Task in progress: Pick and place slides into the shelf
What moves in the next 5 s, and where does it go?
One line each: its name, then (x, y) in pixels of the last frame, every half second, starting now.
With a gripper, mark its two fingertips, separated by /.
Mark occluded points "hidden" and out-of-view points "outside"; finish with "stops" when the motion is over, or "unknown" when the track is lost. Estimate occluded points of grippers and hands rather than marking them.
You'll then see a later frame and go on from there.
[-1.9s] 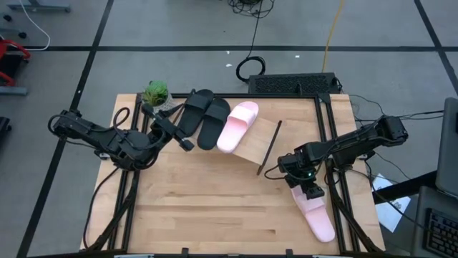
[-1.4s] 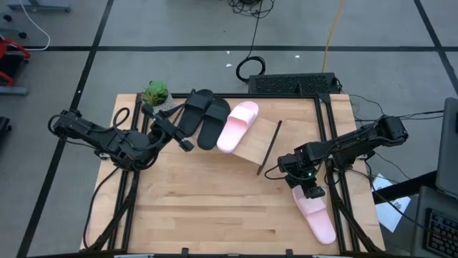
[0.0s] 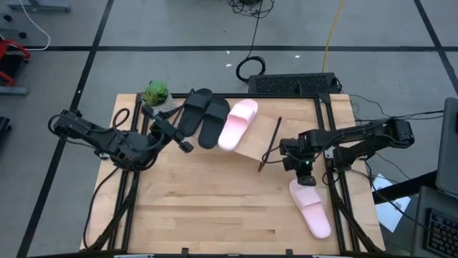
pink slide sandal: (310, 208) (310, 208) (310, 208) (310, 209) (311, 211) (311, 211) (311, 215) (312, 220) stops
robot's right gripper: (298, 185)/(298, 185) (305, 190)/(304, 188) (310, 195)/(308, 191) (311, 200)/(309, 197) (306, 196)/(305, 193) (306, 197)/(305, 193) (310, 200)/(308, 196) (313, 206)/(311, 202) (314, 211)/(312, 207) (313, 214)/(312, 211) (317, 215)/(316, 213)

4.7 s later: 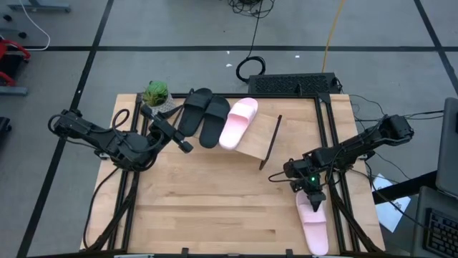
pink slide sandal: (313, 221) (313, 221) (313, 221) (306, 220) (285, 195) (277, 144) (266, 119) (262, 112) (262, 114) (263, 123) (263, 126)
robot's right gripper: (315, 214)/(314, 212) (315, 215)/(314, 212) (315, 214)/(315, 213) (322, 213)/(322, 213) (296, 184)/(296, 184) (292, 134)/(292, 134) (281, 109)/(281, 109) (275, 101)/(275, 101) (273, 107)/(273, 107) (273, 113)/(273, 113) (272, 117)/(272, 117)

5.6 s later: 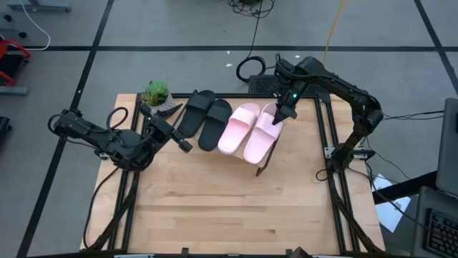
pink slide sandal: (263, 133) (266, 133) (265, 134) (263, 135) (262, 136) (261, 140) (260, 140) (260, 140) (260, 143) stops
robot's right gripper: (274, 124)/(274, 124) (274, 123)/(274, 123) (269, 124)/(269, 124) (267, 122)/(267, 122) (268, 125)/(268, 125) (270, 130)/(270, 130) (268, 130)/(268, 130) (268, 129)/(268, 129) (269, 134)/(269, 134) stops

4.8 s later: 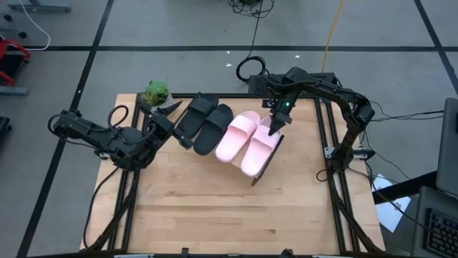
robot's left gripper: (182, 101)/(191, 108) (182, 101)/(191, 108) (182, 101)/(191, 108) (182, 101)/(191, 108) (182, 101)/(191, 108) (159, 95)/(168, 102) (148, 102)/(157, 110) (172, 145)/(174, 155) (172, 132)/(175, 140) (173, 143)/(173, 151) (175, 140)/(176, 147)
robot's right gripper: (270, 135)/(269, 135) (270, 135)/(270, 134) (271, 135)/(270, 134) (273, 134)/(273, 132) (275, 133)/(274, 131) (284, 123)/(285, 120) (307, 104)/(306, 97) (320, 129)/(317, 122) (320, 140)/(315, 133) (324, 146)/(320, 140) (313, 147)/(309, 140)

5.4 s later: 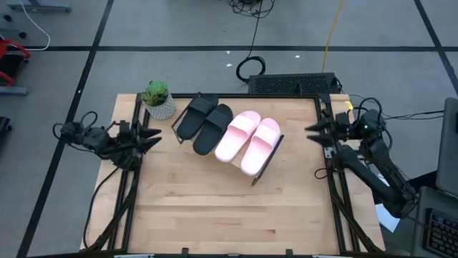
robot's left gripper: (163, 131)/(163, 138) (161, 132)/(163, 138) (161, 132)/(163, 137) (164, 134)/(165, 140) (166, 136)/(168, 142) (171, 139)/(173, 145) stops
robot's right gripper: (308, 138)/(306, 132) (307, 112)/(310, 108) (298, 116)/(299, 113) (293, 130)/(292, 126) (288, 138)/(287, 134) stops

